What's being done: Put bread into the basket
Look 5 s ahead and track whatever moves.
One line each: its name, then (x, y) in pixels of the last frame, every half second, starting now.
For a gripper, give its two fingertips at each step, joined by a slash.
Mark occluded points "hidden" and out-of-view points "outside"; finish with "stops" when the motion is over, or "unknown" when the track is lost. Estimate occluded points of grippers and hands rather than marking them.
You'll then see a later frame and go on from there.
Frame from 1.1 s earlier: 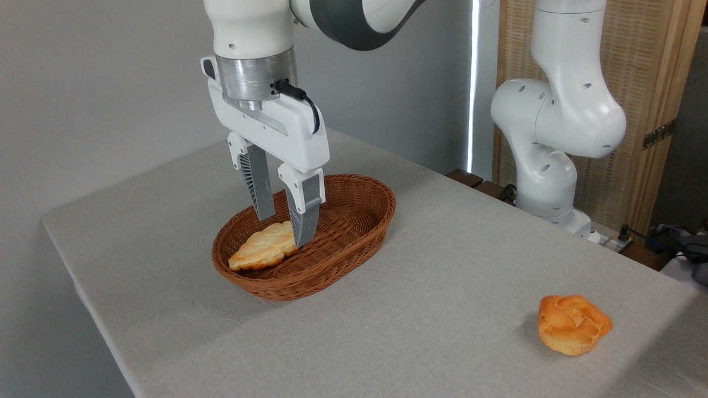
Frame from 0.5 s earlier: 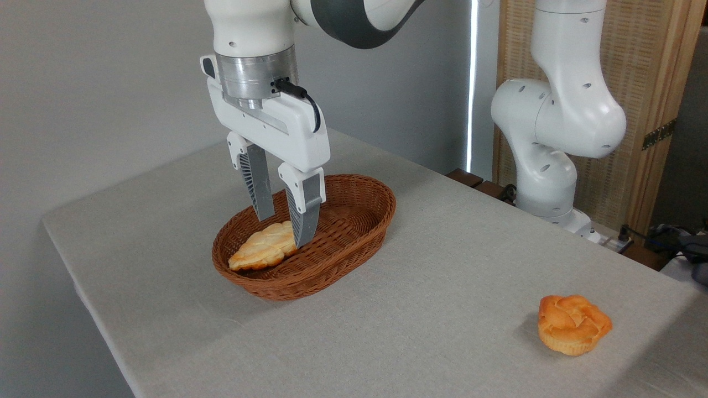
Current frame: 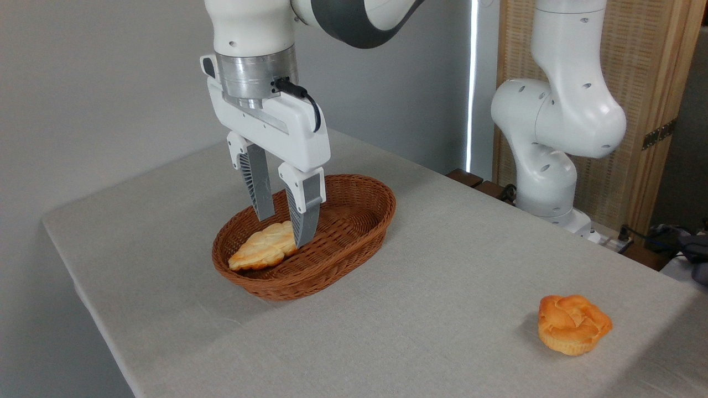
robot gripper: (265, 217)/(303, 243) (265, 217)/(303, 243) (265, 217)/(303, 243) (272, 214)/(309, 241) (319, 220)/(354, 248) (414, 245)/(442, 276) (510, 269)/(531, 304) (556, 293)/(579, 330) (563, 310)/(587, 348) (558, 312)/(580, 351) (555, 312)/(576, 352)

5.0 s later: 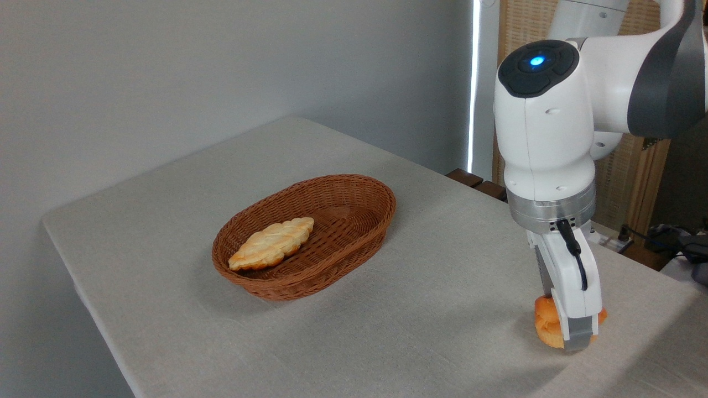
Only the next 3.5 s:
orange muffin-shaped bread: (569, 322) (570, 325) (514, 301) (458, 278) (402, 254) (368, 252) (335, 250) (315, 249)
robot gripper: (555, 312)/(576, 352) (558, 317)/(571, 342) (503, 293)/(514, 315) (449, 268)/(457, 289) (395, 243)/(400, 263) (351, 227)/(363, 250) (306, 211)/(326, 237) (280, 201)/(304, 229)

